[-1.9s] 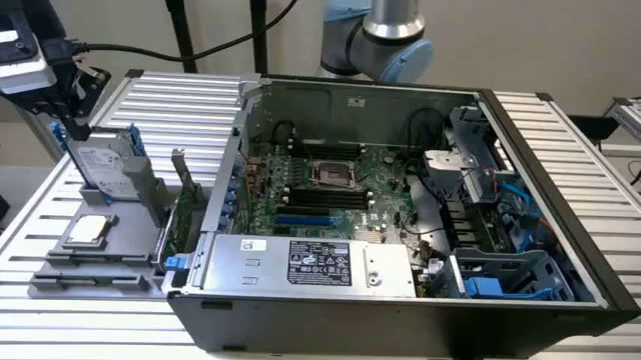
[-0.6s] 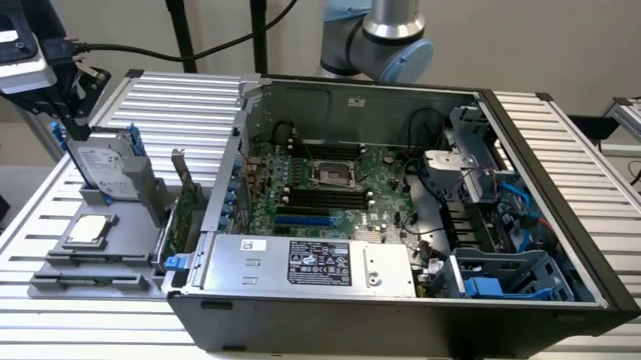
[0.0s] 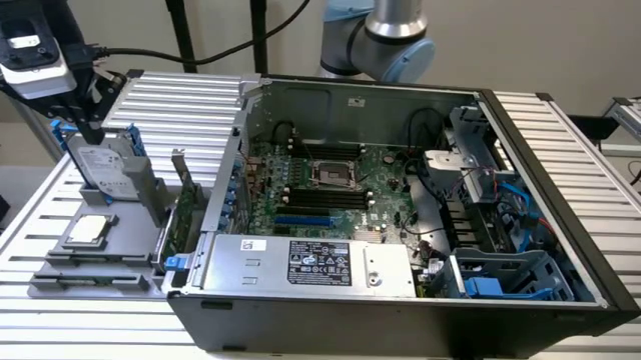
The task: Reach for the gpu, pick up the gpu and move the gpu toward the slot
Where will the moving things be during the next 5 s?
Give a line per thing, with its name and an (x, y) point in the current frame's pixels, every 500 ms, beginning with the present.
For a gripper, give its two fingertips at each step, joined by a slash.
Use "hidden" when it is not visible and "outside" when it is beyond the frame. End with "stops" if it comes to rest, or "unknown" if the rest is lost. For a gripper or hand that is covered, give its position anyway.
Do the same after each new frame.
black two-finger gripper: (91, 143)/(98, 141) (106, 149)/(113, 147) (117, 159)/(124, 157) (126, 170)/(133, 168) (140, 177)/(147, 175) (151, 183)/(158, 181) (151, 183)/(158, 181) (150, 183)/(160, 181) (143, 184)/(166, 181) (138, 185)/(172, 181) (139, 190)/(173, 185)

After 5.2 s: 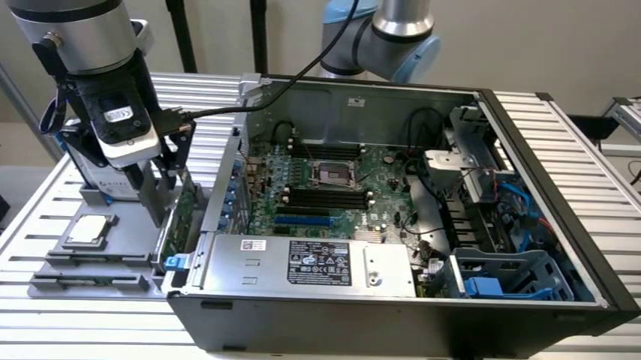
black two-finger gripper: (139, 192)/(173, 187) (141, 198)/(176, 193) (144, 203)/(178, 198) (147, 207)/(180, 202) (149, 211)/(182, 206) (152, 216)/(184, 211) (154, 219)/(185, 214) (156, 223)/(187, 218) (158, 225)/(188, 220) (160, 227)/(188, 222) (164, 228)/(185, 223)

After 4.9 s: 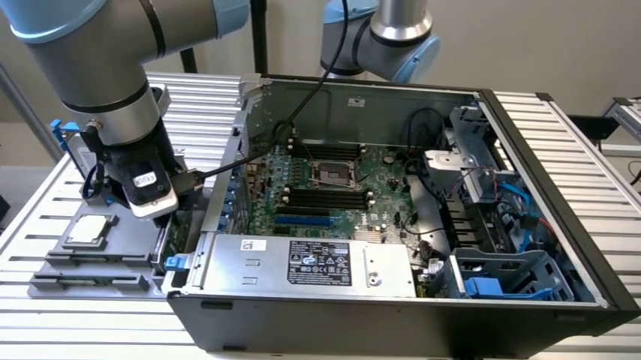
green graphics card: (177, 220) (176, 221) (175, 222) (173, 223) (172, 223) (171, 224) (170, 224) (166, 219) (162, 213) (158, 205) (154, 198)
black two-finger gripper: (163, 228)/(185, 223) (167, 227)/(182, 224) (168, 227)/(179, 224) (168, 227)/(177, 224) (167, 226)/(176, 223) (166, 225)/(175, 223) (164, 224)/(174, 222) (161, 217)/(170, 215) (156, 208)/(166, 206) (151, 198)/(163, 195) (147, 186)/(160, 183)

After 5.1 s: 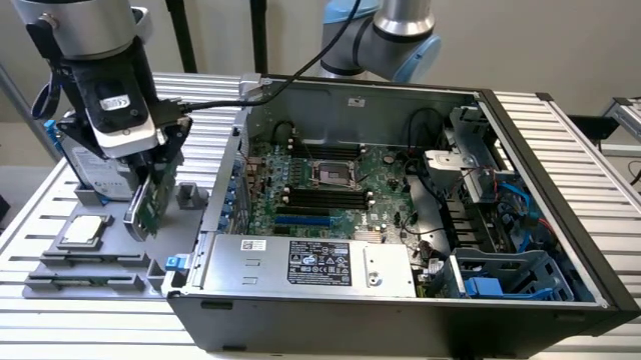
green graphics card: (153, 196) (153, 185) (157, 173) (167, 161) (178, 148) (192, 140) (212, 137) (232, 134) (253, 132) (275, 134) (298, 136)
black two-finger gripper: (146, 184)/(159, 181) (144, 172)/(159, 168) (147, 158)/(163, 155) (157, 143)/(174, 140) (166, 128)/(185, 126) (181, 118)/(200, 116) (203, 116)/(222, 115) (225, 114)/(244, 113) (247, 112)/(266, 113) (269, 115)/(287, 116) (291, 118)/(309, 119)

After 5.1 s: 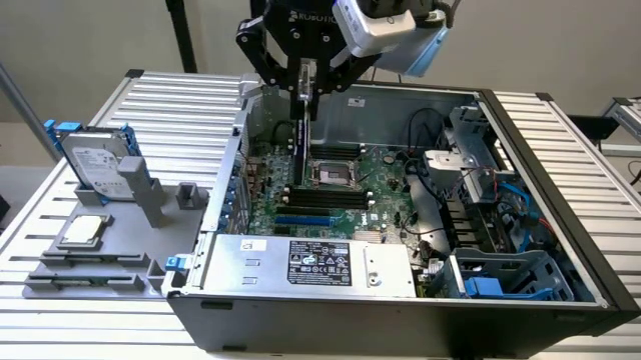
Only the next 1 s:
green graphics card: (302, 137) (320, 140) (330, 141)
black two-finger gripper: (295, 119)/(314, 120) (312, 122)/(330, 122) (322, 123)/(340, 124)

